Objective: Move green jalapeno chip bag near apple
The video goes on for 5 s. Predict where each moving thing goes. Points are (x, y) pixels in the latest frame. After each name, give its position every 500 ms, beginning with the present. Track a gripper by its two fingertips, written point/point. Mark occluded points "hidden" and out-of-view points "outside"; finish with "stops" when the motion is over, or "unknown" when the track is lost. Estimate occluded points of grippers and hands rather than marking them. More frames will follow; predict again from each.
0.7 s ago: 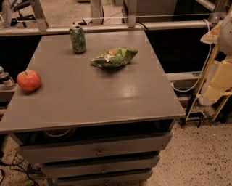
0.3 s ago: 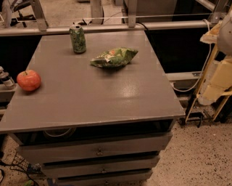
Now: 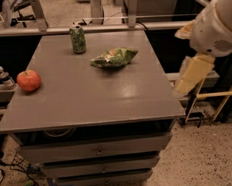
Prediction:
green jalapeno chip bag: (114, 58) (114, 58) (114, 58) (114, 58) (114, 58) (114, 58) (114, 58) (114, 58) (113, 57) (107, 54) (95, 45)
robot gripper: (178, 95)/(175, 35) (132, 92)/(131, 33) (115, 91)/(114, 32) (112, 83)/(113, 30) (109, 80)/(113, 31) (107, 80)/(112, 34) (105, 79)/(112, 37) (109, 72)/(111, 48) (109, 65)/(110, 53) (105, 55)/(106, 50) (95, 38)/(96, 33)

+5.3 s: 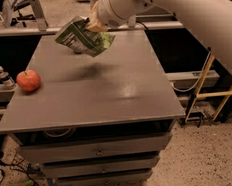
green jalapeno chip bag: (84, 37) (81, 37) (67, 34) (64, 46) (60, 58) (58, 67) (58, 69) (59, 71) (61, 72) (63, 73) (63, 73)
robot gripper: (86, 28)/(88, 23) (83, 28)/(85, 23) (72, 24)/(74, 19) (67, 38)/(67, 33) (62, 51)/(60, 46) (59, 61)/(55, 56) (59, 62)/(55, 58) (58, 64)/(54, 60) (66, 76)/(47, 50) (78, 87)/(48, 40) (90, 95)/(64, 47)

